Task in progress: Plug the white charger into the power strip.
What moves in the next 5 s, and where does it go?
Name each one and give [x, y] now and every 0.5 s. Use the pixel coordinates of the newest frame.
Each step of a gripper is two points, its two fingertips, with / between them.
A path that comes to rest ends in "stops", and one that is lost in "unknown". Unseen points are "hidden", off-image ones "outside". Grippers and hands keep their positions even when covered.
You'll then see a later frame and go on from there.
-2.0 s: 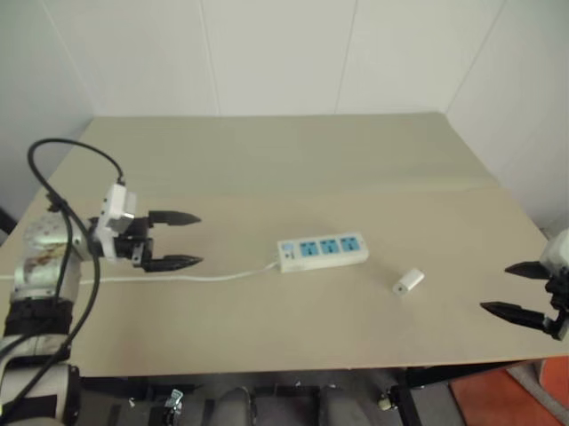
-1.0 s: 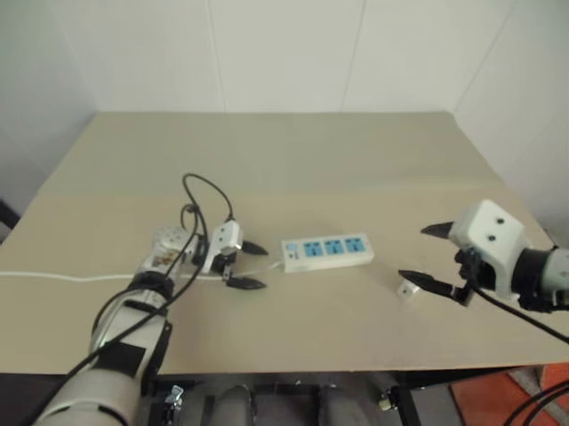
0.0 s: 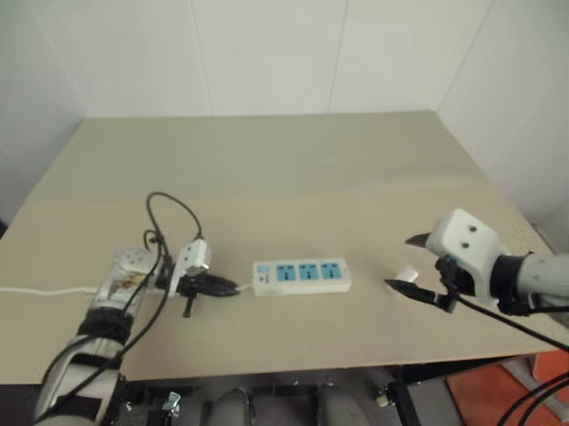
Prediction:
left gripper: [238, 286]/[240, 292] [247, 269]/[249, 290] [255, 252]/[257, 287] [266, 255]/[268, 293] [270, 261]/[271, 297] [271, 263]/[273, 295] [268, 261]/[269, 294] [268, 264]/[269, 296] [271, 265]/[274, 298] stops
right gripper: [405, 241]/[384, 280] [404, 242]/[383, 280] [403, 243]/[382, 280] [403, 247]/[383, 283] [407, 247]/[385, 283] [407, 246]/[384, 282] [430, 265]/[428, 313] [396, 265]/[423, 304] [386, 271]/[416, 303] [387, 282]/[416, 308] [391, 285]/[412, 304]

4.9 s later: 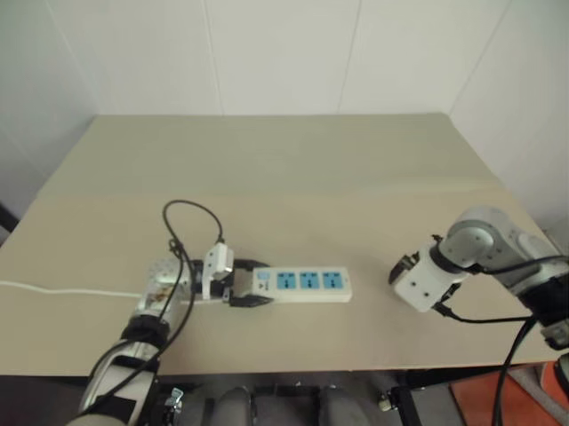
white charger: hidden hidden [359, 233] [314, 238] [289, 254] [286, 261] [284, 265] [285, 267] [287, 271] [284, 272] [282, 274]
right gripper: [389, 284]/[413, 304] [396, 291]/[410, 302] [343, 227]/[347, 246] [303, 223]/[300, 237] [278, 237]/[274, 249] [276, 245]/[273, 258] [275, 249]/[272, 263] [276, 252]/[273, 264] [277, 256]/[275, 269] [274, 258]/[272, 271] [271, 259]/[269, 276]

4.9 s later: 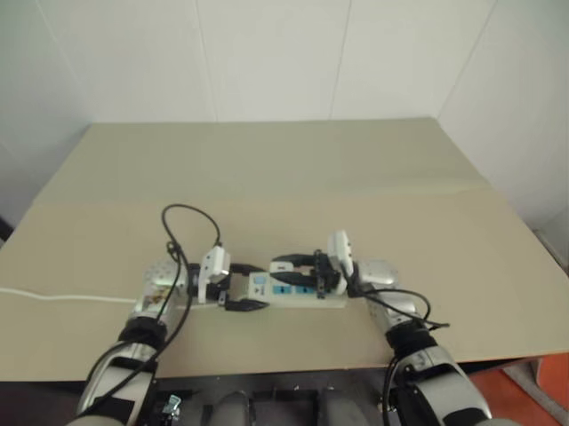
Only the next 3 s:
left gripper: [266, 271]/[269, 304] [266, 271]/[269, 305] [270, 270]/[272, 305] [225, 260]/[225, 297] [192, 256]/[190, 292] [188, 257]/[186, 294] [186, 256]/[184, 294]
right gripper: [271, 259]/[269, 274] [271, 259]/[267, 281] [276, 259]/[272, 291] [342, 250]/[338, 290] [401, 249]/[396, 293] [429, 258]/[423, 303] [444, 264]/[437, 309]

